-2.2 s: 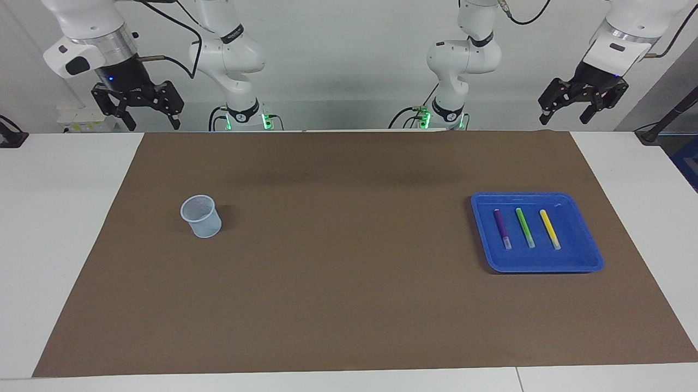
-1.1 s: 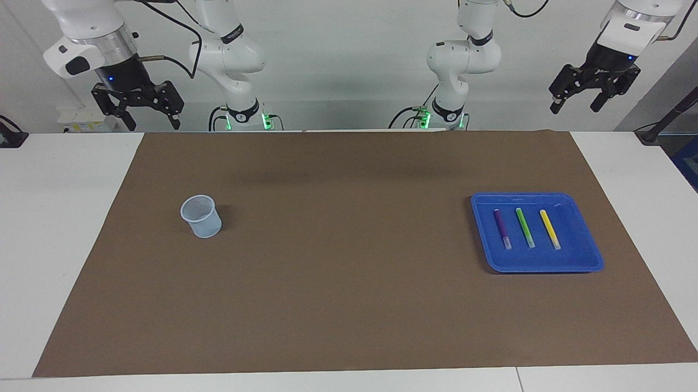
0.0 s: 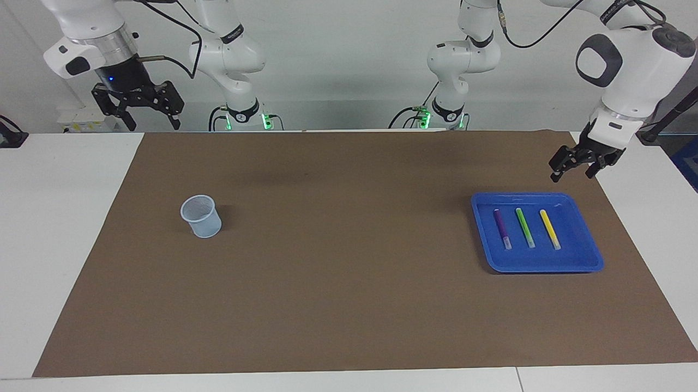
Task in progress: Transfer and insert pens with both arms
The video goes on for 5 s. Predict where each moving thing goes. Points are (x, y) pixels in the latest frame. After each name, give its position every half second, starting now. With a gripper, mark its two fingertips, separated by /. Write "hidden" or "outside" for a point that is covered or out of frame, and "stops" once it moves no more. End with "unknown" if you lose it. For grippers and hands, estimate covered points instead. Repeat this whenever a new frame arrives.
purple pen: (503, 229) (503, 229) (503, 229) (503, 229) (503, 229) (503, 229) (504, 229) (509, 223) (497, 208) (452, 184) (405, 166)
robot's left gripper: (557, 177)/(589, 173) (546, 209)/(576, 205) (519, 221)/(549, 217) (503, 226)/(529, 223) (498, 236)/(521, 233) (499, 239)/(517, 237) (505, 239)/(510, 238) (513, 236)/(517, 234) (502, 216)/(506, 214) (444, 192)/(447, 189) (413, 172)/(414, 169)
robot's right gripper: (134, 128)/(176, 127) (134, 128)/(176, 127) (134, 128)/(176, 127) (134, 128)/(176, 127) (134, 128)/(176, 127) (136, 128)/(177, 127) (163, 136)/(202, 134) (221, 152)/(254, 146) (273, 157)/(303, 149) (305, 158)/(330, 148) (332, 164)/(355, 151)

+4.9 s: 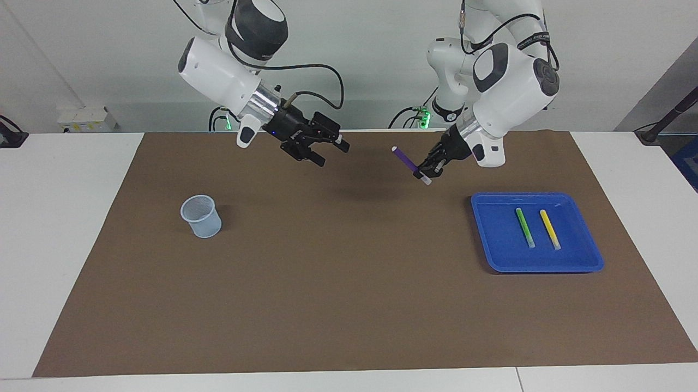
purple pen: (411, 166) (388, 168) (384, 168) (383, 168) (383, 168) (381, 167) (358, 175) (312, 178) (246, 185) (212, 190) (198, 191)
robot's left gripper: (419, 177)/(420, 173) (396, 176)/(396, 172) (393, 178)/(393, 174) (391, 177)/(391, 173) (391, 177)/(390, 173) (390, 179)/(389, 168) (411, 186)/(405, 162) (495, 204)/(474, 179) (538, 203)/(522, 183) (548, 198)/(551, 182) (556, 200)/(579, 192)
robot's right gripper: (324, 162)/(346, 149) (346, 164)/(369, 149) (356, 161)/(376, 148) (367, 167)/(379, 159) (372, 165)/(376, 162) (371, 164)/(376, 161) (349, 172)/(354, 169) (292, 177)/(298, 175) (237, 179)/(244, 178) (203, 184)/(210, 183) (188, 182)/(196, 181)

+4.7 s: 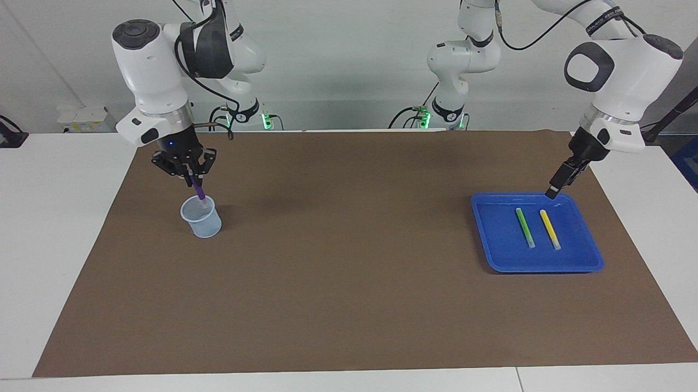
purple pen: (200, 192) (197, 191) (196, 195) (197, 198) (199, 211) (203, 214) (207, 214) (196, 214) stops
green pen: (526, 228) (526, 228) (526, 228) (526, 228) (526, 228) (526, 228) (524, 228) (529, 224) (515, 210) (476, 189) (454, 177)
robot's left gripper: (552, 196)/(566, 183) (560, 204)/(588, 199) (538, 219)/(567, 217) (526, 227)/(555, 227) (522, 232)/(545, 232) (517, 233)/(537, 233) (522, 234)/(527, 234) (528, 231)/(533, 230) (515, 216)/(519, 215) (477, 197)/(481, 195) (456, 183)/(458, 180)
robot's right gripper: (192, 184)/(199, 183) (188, 181)/(195, 181) (190, 187)/(196, 187) (191, 193)/(197, 193) (193, 210)/(199, 210) (185, 210)/(205, 209) (178, 199)/(209, 198) (177, 184)/(209, 183) (198, 170)/(230, 166) (245, 161)/(273, 151) (272, 159)/(298, 144)

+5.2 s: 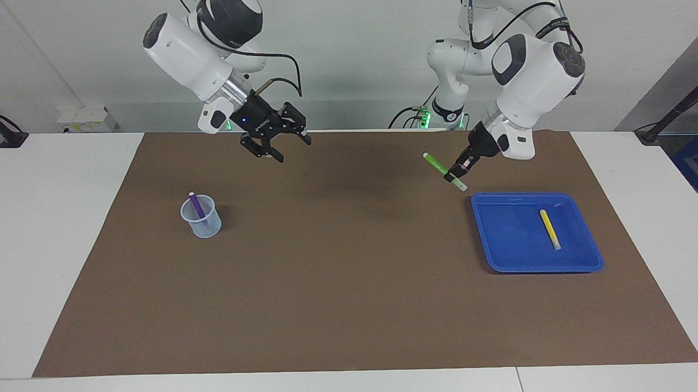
green pen: (445, 172) (420, 166) (401, 168) (390, 166) (378, 162) (372, 159) (372, 159) (372, 159) (369, 161) (352, 169) (303, 183)
robot's left gripper: (446, 178)/(448, 175) (421, 173)/(422, 169) (406, 175)/(405, 170) (392, 171)/(391, 166) (384, 168)/(383, 164) (378, 166)/(378, 161) (378, 166)/(378, 161) (378, 165)/(378, 161) (378, 167)/(378, 148) (427, 183)/(418, 158) (513, 198)/(488, 174)
robot's right gripper: (287, 159)/(313, 142) (317, 157)/(341, 139) (336, 155)/(360, 136) (350, 161)/(374, 143) (352, 162)/(373, 146) (357, 161)/(370, 151) (361, 159)/(367, 154) (361, 159)/(367, 154) (360, 159)/(366, 155) (343, 167)/(350, 163) (297, 181)/(304, 178)

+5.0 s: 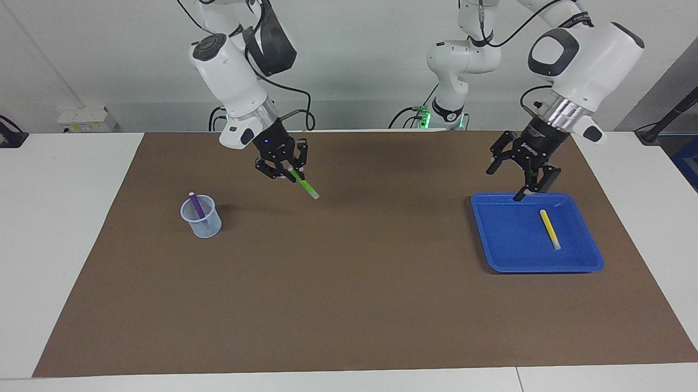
green pen: (303, 183) (275, 183) (214, 181) (196, 186) (195, 195) (197, 205) (201, 212) stops
robot's left gripper: (512, 198)/(487, 174) (542, 199)/(513, 176) (562, 197)/(541, 175) (570, 189)/(567, 171) (564, 193)/(583, 179) (564, 208)/(592, 202) (553, 226)/(583, 226) (547, 231)/(577, 231) (546, 234)/(567, 233) (546, 234)/(561, 234) (546, 234)/(557, 234)
robot's right gripper: (297, 181)/(304, 178) (242, 178)/(250, 176) (206, 176)/(215, 176) (187, 181)/(195, 181) (186, 192)/(194, 192) (188, 202)/(196, 201) (190, 210)/(198, 210) (182, 209)/(206, 208) (179, 203)/(205, 202) (184, 184)/(211, 184) (221, 175)/(246, 172)

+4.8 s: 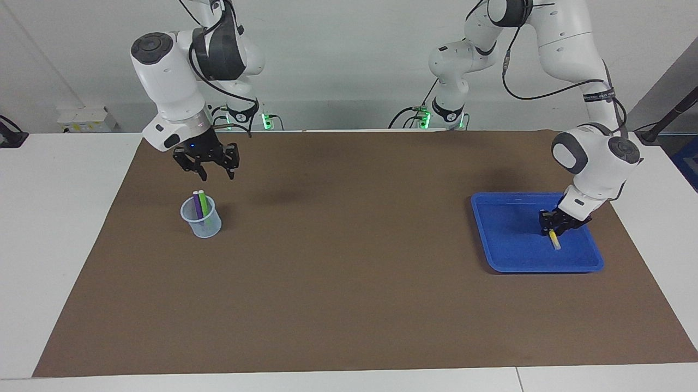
yellow pen: (550, 230) (550, 230) (553, 226) (522, 194) (488, 175) (474, 162) (422, 153) (401, 148) (387, 145) (384, 142) (382, 142)
robot's left gripper: (545, 234)/(559, 234) (549, 234)/(554, 234) (550, 222)/(555, 221) (524, 199)/(528, 198) (491, 182)/(494, 180) (470, 161)/(471, 158) (426, 158)/(426, 154) (402, 153)/(402, 148) (391, 149)/(391, 145) (387, 147)/(387, 143) (386, 147)/(386, 143)
robot's right gripper: (204, 178)/(230, 177) (237, 169)/(264, 164) (265, 161)/(291, 151) (298, 153)/(321, 138) (320, 145)/(341, 127) (337, 144)/(356, 123) (352, 138)/(372, 115) (360, 137)/(380, 115) (363, 138)/(382, 116) (363, 146)/(382, 127) (371, 142)/(377, 136)

